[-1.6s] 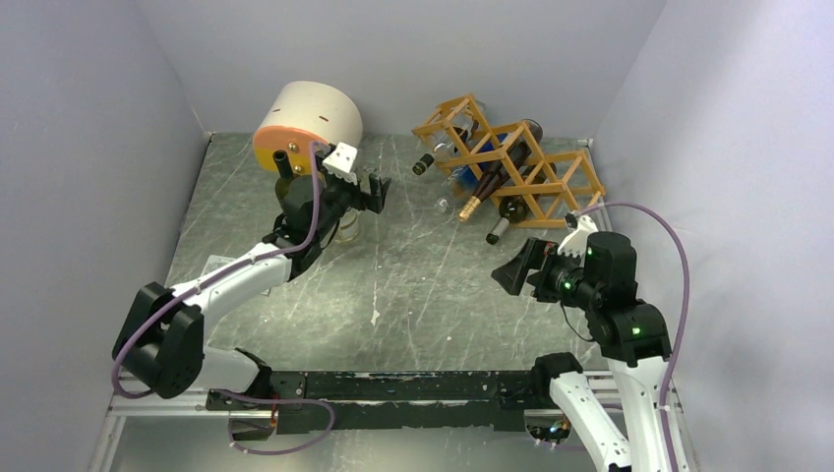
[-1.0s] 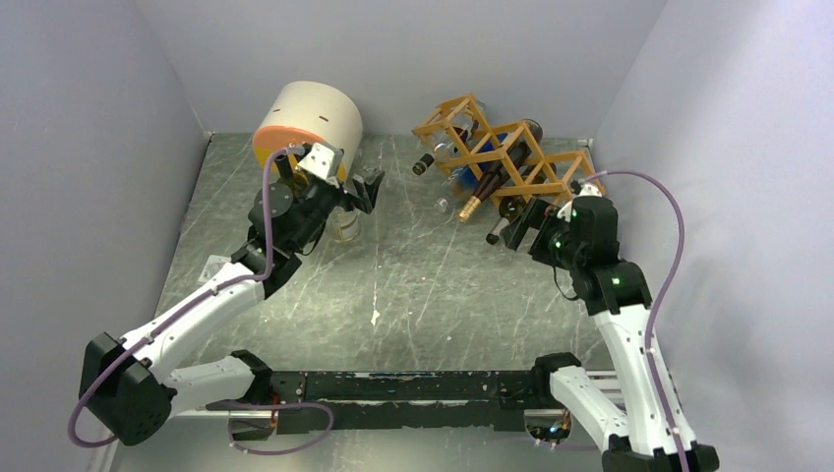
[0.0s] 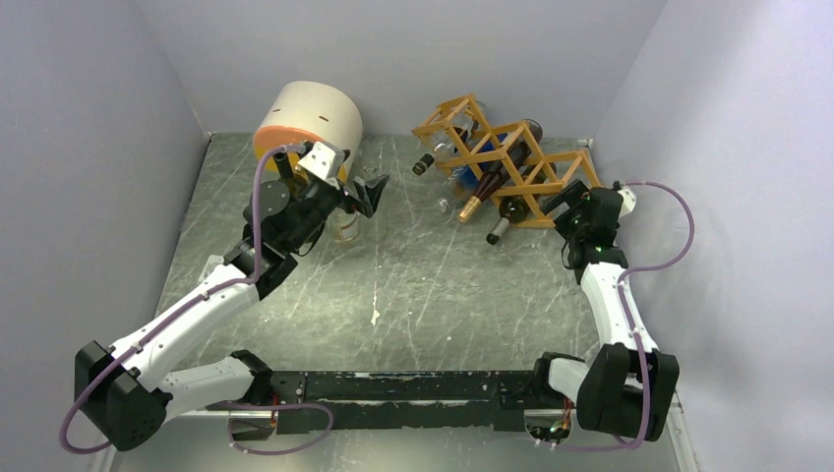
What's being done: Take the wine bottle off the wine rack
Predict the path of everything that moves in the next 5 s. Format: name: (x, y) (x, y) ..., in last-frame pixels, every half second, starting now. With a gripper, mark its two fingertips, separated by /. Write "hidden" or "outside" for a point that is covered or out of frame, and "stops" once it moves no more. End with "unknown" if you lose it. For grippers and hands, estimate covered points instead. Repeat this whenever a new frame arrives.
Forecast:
clear glass bottle with black and gold cap: (447, 145) (450, 145) (453, 146) (453, 146) (453, 146) (453, 146) (453, 146) (453, 146) (453, 147) (451, 166) (449, 190)
robot's left gripper: (352, 152)/(388, 175) (354, 154)/(390, 177) (357, 155)/(393, 178) (361, 157)/(396, 180) (363, 158)/(397, 181) (363, 158)/(397, 180) (361, 157)/(394, 179) (362, 157)/(394, 179) (363, 158)/(395, 179) (366, 159)/(396, 181) (370, 163)/(400, 184)
robot's right gripper: (548, 201)/(572, 228) (571, 200)/(593, 229) (571, 197)/(595, 224) (531, 206)/(557, 226) (459, 191)/(486, 205) (438, 172)/(461, 191) (427, 163)/(445, 181) (425, 160)/(435, 173) (426, 166)/(433, 174) (429, 192)/(434, 199) (438, 215)/(443, 222)

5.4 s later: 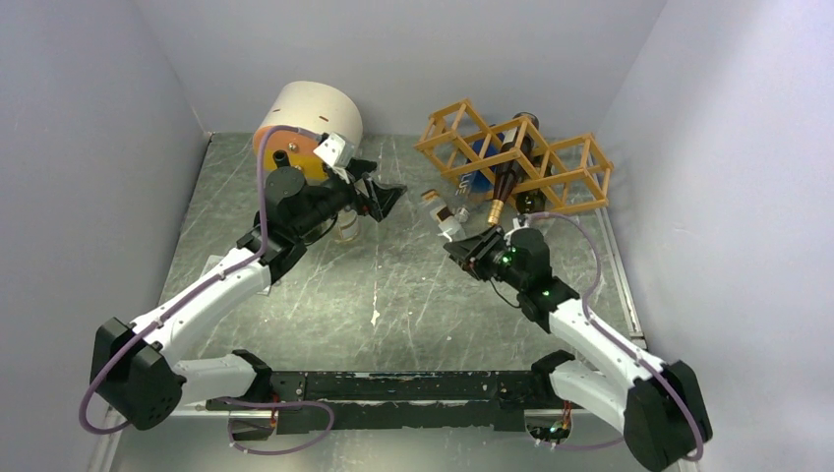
clear glass bottle with black and gold cap: (442, 216) (440, 251) (439, 278) (444, 291) (449, 292) (447, 290) (423, 276) (344, 242) (265, 238) (262, 222) (261, 213)
robot's left gripper: (377, 164)/(405, 186) (410, 178)/(428, 209) (449, 247)/(447, 293) (470, 281)/(463, 324) (471, 271)/(473, 312) (468, 272)/(471, 304) (438, 252)/(448, 281) (339, 216)/(366, 232) (228, 223)/(259, 215) (226, 207)/(254, 197) (237, 195)/(265, 189)
robot's right gripper: (446, 245)/(451, 252) (455, 275)/(460, 282) (468, 297)/(477, 300) (471, 302)/(480, 303) (477, 300)/(487, 302) (476, 288)/(501, 291) (503, 256)/(534, 257) (501, 263)/(535, 264) (500, 265)/(534, 266) (496, 265)/(530, 266) (490, 266)/(522, 268)

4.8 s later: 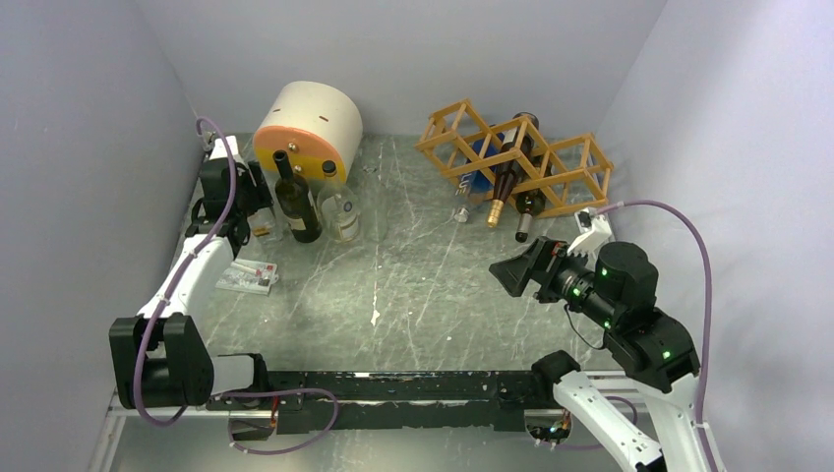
brown wine bottle with gold foil: (511, 166) (511, 166) (511, 166) (511, 166) (511, 166) (511, 166) (511, 166) (510, 166) (509, 168) (505, 181) (504, 201)
robot's left gripper: (233, 195)/(262, 189) (235, 196)/(267, 189) (213, 179)/(253, 167) (212, 132)/(259, 131) (348, 139)/(381, 171) (349, 162)/(381, 195) (347, 161)/(379, 192) (346, 160)/(380, 189) (344, 160)/(378, 188) (347, 162)/(379, 190) (353, 165)/(385, 193)
robot's right gripper: (492, 265)/(525, 267) (489, 266)/(521, 269) (489, 265)/(521, 268) (480, 261)/(512, 268) (483, 233)/(519, 247) (487, 215)/(522, 229) (484, 197)/(512, 214) (481, 199)/(501, 213) (483, 200)/(491, 208) (479, 213)/(486, 219) (479, 243)/(485, 249)

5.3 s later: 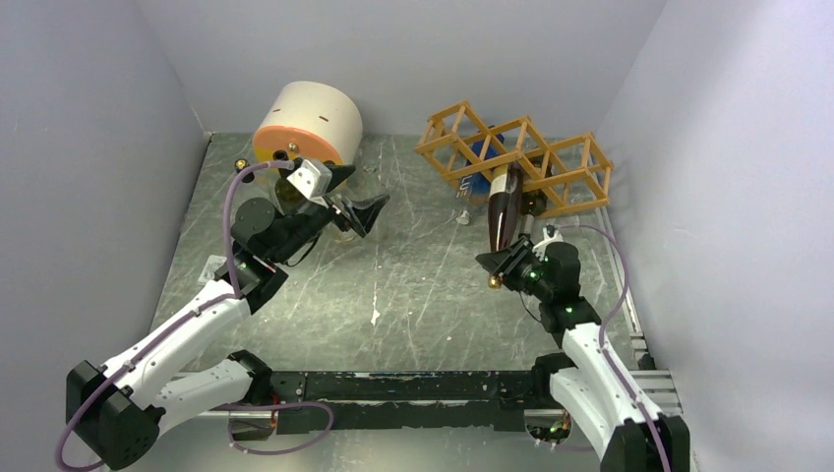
brown wine bottle with gold foil: (503, 215) (503, 243) (500, 268) (477, 271) (453, 284) (423, 298) (419, 295) (408, 287) (400, 270) (396, 265) (391, 265)
robot's left gripper: (357, 167)/(388, 195) (363, 171)/(394, 198) (392, 189)/(415, 223) (439, 253)/(444, 300) (451, 275)/(451, 319) (455, 284)/(451, 325) (452, 302)/(450, 322) (447, 271)/(451, 291) (432, 241)/(443, 259) (425, 234)/(438, 250) (416, 227)/(440, 260)
robot's right gripper: (480, 256)/(486, 262) (484, 288)/(490, 295) (489, 306)/(496, 313) (481, 314)/(490, 319) (475, 317)/(483, 321) (446, 336)/(455, 337) (443, 335)/(456, 333) (452, 273)/(478, 268) (439, 248)/(464, 248) (423, 235)/(438, 235) (418, 230)/(427, 230)

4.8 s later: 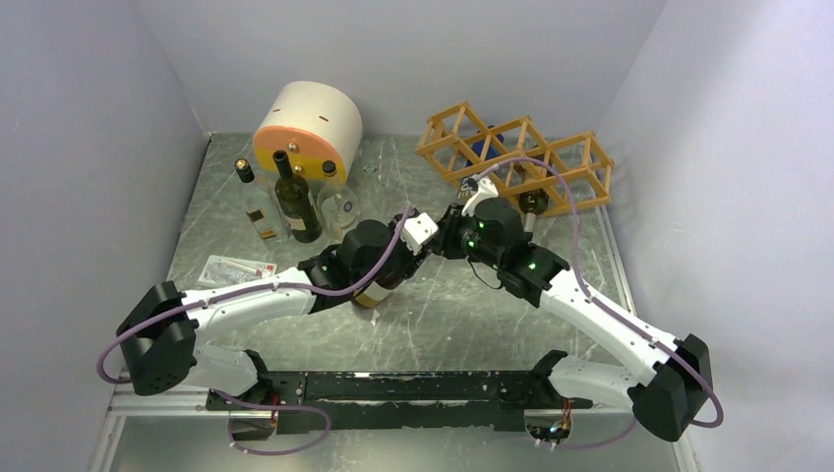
brown wine bottle with gold foil: (391, 269) (391, 259) (374, 249) (352, 237) (335, 228) stops
robot's left gripper: (419, 237)/(431, 253) (400, 204)/(429, 241) (238, 164)/(284, 161) (211, 166)/(252, 155) (211, 166)/(247, 155) (213, 165)/(247, 155) (221, 165)/(253, 155) (226, 165)/(259, 156) (226, 159)/(263, 154) (239, 156)/(277, 155) (246, 156)/(283, 156)
robot's right gripper: (423, 235)/(429, 235) (409, 218)/(419, 216) (364, 211)/(374, 205) (334, 207)/(344, 200) (318, 203)/(328, 194) (317, 199)/(328, 192) (323, 204)/(339, 193) (326, 177)/(360, 160) (418, 224)/(458, 215) (456, 215)/(493, 223) (459, 198)/(489, 214)

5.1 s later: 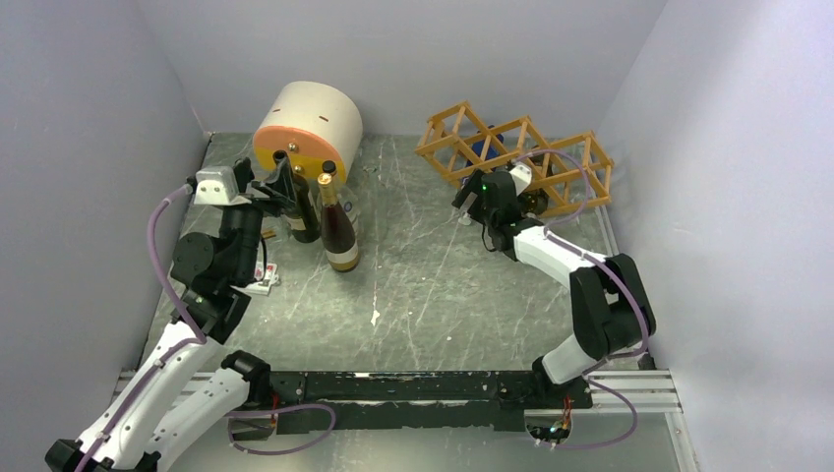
blue square bottle: (478, 173) (478, 173) (478, 178) (478, 197) (477, 224) (469, 264) (455, 297) (448, 312) (445, 306) (437, 289) (421, 282)
robot's left gripper: (248, 156)/(285, 157) (243, 156)/(279, 156) (245, 157)/(278, 156) (245, 157)/(278, 157) (272, 152)/(312, 168) (402, 214)/(410, 261) (453, 279)/(450, 326) (455, 297)/(449, 340) (458, 299)/(454, 328) (433, 271)/(441, 299) (421, 256)/(434, 281)
robot's right gripper: (460, 194)/(489, 210) (461, 192)/(485, 209) (462, 190)/(480, 203) (467, 215)/(483, 229) (471, 246)/(486, 258) (474, 283)/(491, 293) (468, 313)/(487, 315) (466, 329)/(483, 328) (473, 330)/(492, 328) (481, 268)/(511, 267) (457, 242)/(482, 247)

